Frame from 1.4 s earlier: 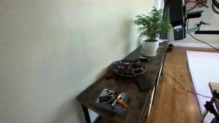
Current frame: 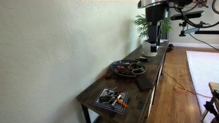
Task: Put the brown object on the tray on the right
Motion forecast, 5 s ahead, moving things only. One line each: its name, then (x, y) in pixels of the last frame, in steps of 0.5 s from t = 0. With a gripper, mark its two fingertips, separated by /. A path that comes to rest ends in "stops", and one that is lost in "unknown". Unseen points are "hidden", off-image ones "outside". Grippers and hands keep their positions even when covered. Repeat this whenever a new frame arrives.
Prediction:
gripper: (156, 46)/(153, 52) (151, 47)/(147, 54) (147, 49)/(143, 56) (135, 54)/(133, 60) (124, 57)/(123, 63) (122, 58)/(121, 64) (120, 59)/(119, 66) (116, 64)/(116, 71) (111, 67)/(113, 74) (110, 69)/(112, 76) (109, 70)/(111, 77)

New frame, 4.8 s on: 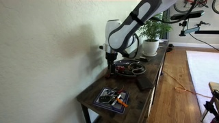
small brown object: (108, 76) (108, 76) (108, 76) (108, 76) (108, 75) (109, 70) (117, 63) (122, 60) (124, 63) (124, 66) (124, 66)
gripper: (109, 69)/(112, 76) (108, 72)/(110, 78) (109, 74)/(111, 80) (109, 77)/(110, 80) (108, 76)/(109, 79) (108, 70)/(109, 73) (116, 61)/(117, 64) (123, 59)/(123, 62) (125, 62)/(124, 65) (124, 62)/(124, 66) (122, 58)/(121, 64)

